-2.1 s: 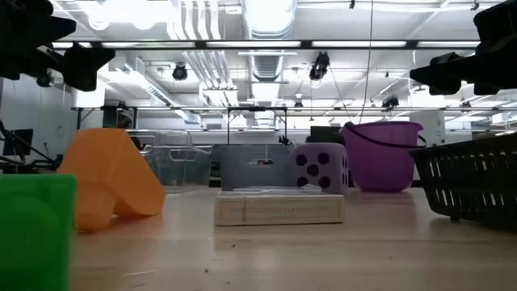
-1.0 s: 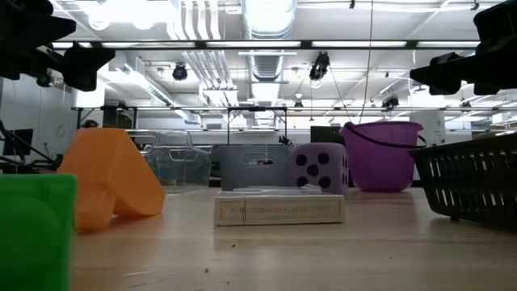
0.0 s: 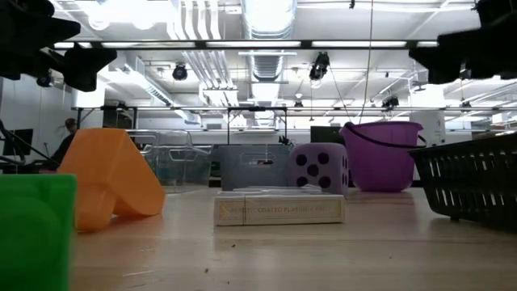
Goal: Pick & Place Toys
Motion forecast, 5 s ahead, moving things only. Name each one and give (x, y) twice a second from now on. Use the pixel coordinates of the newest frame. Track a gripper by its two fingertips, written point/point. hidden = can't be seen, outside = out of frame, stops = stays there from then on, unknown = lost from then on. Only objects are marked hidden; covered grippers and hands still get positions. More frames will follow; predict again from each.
long green toy brick: hidden hidden hidden hidden hidden hidden hidden (137, 63) (154, 78) (168, 102) (168, 132)
robot's left gripper: (115, 56)/(79, 32) (121, 71)/(94, 45) (130, 92)/(99, 61) (139, 95)/(87, 75) (80, 162)/(9, 166) (72, 202)/(8, 221) (75, 200)/(51, 208) (154, 82)/(145, 80) (168, 99)/(173, 98) (168, 114)/(173, 115) (167, 141)/(175, 145)
robot's right gripper: (438, 34)/(411, 48) (420, 41)/(399, 59) (372, 59)/(357, 71) (368, 82)/(349, 91) (387, 70)/(361, 83) (391, 78)/(365, 90) (393, 80)/(368, 92) (394, 83)/(368, 95) (385, 58)/(359, 73) stops

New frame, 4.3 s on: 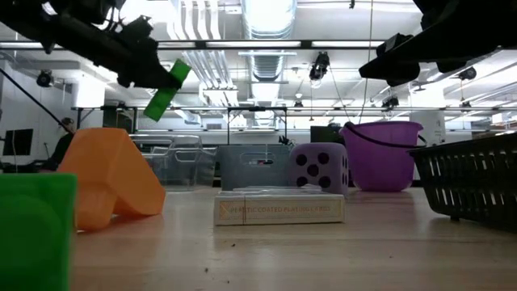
long green toy brick: (167, 90) (168, 120) (169, 151) (170, 181) stops
small red toy block: hidden hidden hidden hidden hidden hidden hidden hidden (183, 100) (183, 100) (161, 138)
robot's left gripper: (174, 91)/(179, 89) (166, 142)/(171, 145) (171, 128)/(182, 131) (149, 97)/(142, 87) (79, 103)/(51, 82) (38, 174)/outside (24, 201)/outside (76, 172)/(67, 175) (184, 89)/(181, 81) (182, 108)/(187, 107) (161, 145)/(167, 145)
robot's right gripper: (388, 59)/(360, 74) (388, 59)/(361, 74) (390, 61)/(362, 76) (393, 69)/(364, 82) (393, 69)/(365, 82) (398, 69)/(368, 84) (398, 70)/(368, 84) (399, 71)/(368, 86) (393, 56)/(363, 73) (394, 58)/(364, 74) (397, 66)/(366, 81)

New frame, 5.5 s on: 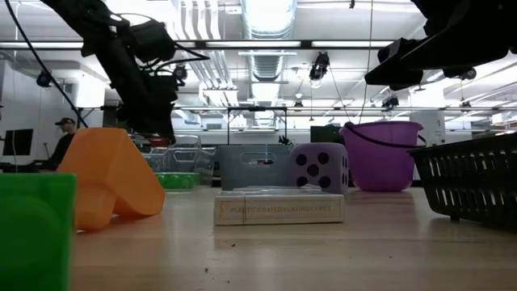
small red toy block: (160, 138) (169, 130) (168, 127) (162, 128) (156, 129) (162, 179) (165, 183) stops
robot's left gripper: (157, 146)/(171, 145) (163, 143)/(173, 141) (167, 131)/(171, 130) (168, 122)/(171, 112) (158, 130)/(156, 131) (151, 141)/(147, 145) (172, 106)/(160, 87) (161, 81)/(93, 85) (160, 132)/(59, 160) (167, 165)/(69, 203) (169, 173)/(98, 205)

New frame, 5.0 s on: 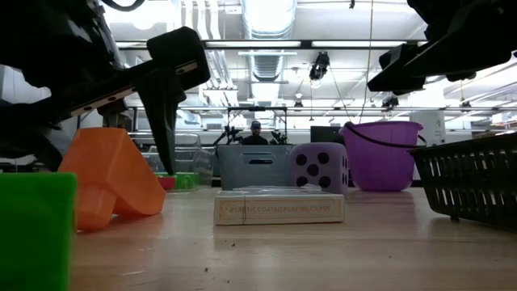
orange toy block: (110, 179) (137, 144) (179, 69) (196, 61) (179, 109) (171, 139) (168, 168) (167, 181) stops
robot's left gripper: (169, 173)/(98, 205) (147, 177)/(127, 186) (206, 34)/(194, 35) (202, 69)/(204, 69) (167, 114)/(171, 114) (163, 123)/(183, 118) (178, 93)/(170, 71) (81, 97)/(37, 52) outside outside outside
robot's right gripper: (400, 75)/(369, 89) (401, 78)/(370, 91) (402, 77)/(371, 91) (396, 71)/(364, 85) (394, 62)/(361, 76) (397, 61)/(362, 76) (397, 62)/(363, 77) (400, 64)/(365, 81) (404, 73)/(369, 89) stops

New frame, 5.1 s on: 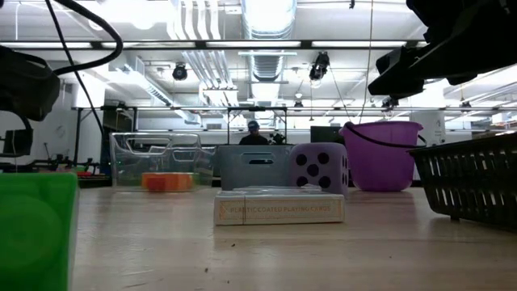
small teal toy block: hidden hidden (19, 175) (87, 142) (155, 110) (176, 127) (163, 170) (143, 182) stops
robot's left gripper: outside outside (3, 186)/outside (166, 69)/(155, 51) (191, 109)/(194, 103) (159, 134)/(166, 132) (154, 137)/(174, 128) (164, 96)/(149, 73) (85, 117)/outside (51, 154)/outside (48, 206)/outside
robot's right gripper: (405, 76)/(370, 92) (403, 77)/(369, 92) (403, 77)/(369, 92) (399, 69)/(365, 85) (382, 31)/(351, 48) (378, 35)/(350, 50) (379, 38)/(350, 52) (379, 38)/(350, 52) (379, 37)/(350, 52) (380, 41)/(351, 56) (381, 44)/(352, 59)

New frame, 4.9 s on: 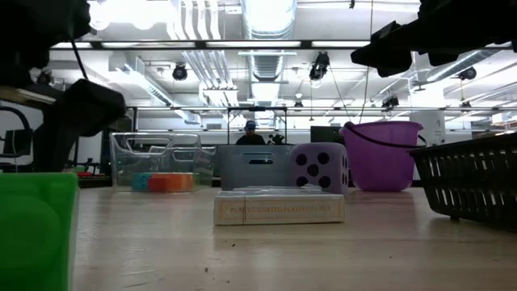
small teal toy block: hidden hidden hidden (187, 64) (203, 77) (163, 128) (162, 122) (159, 130) (158, 141) (173, 172) (179, 184)
robot's left gripper: (47, 198)/outside (53, 208)/outside (28, 213)/outside (190, 45)/(174, 35) (209, 77)/(210, 72) (166, 130)/(172, 130) (160, 125)/(179, 123) (161, 135)/(177, 127) (156, 151)/(171, 141) (170, 127)/(181, 109) (159, 98)/(142, 62)

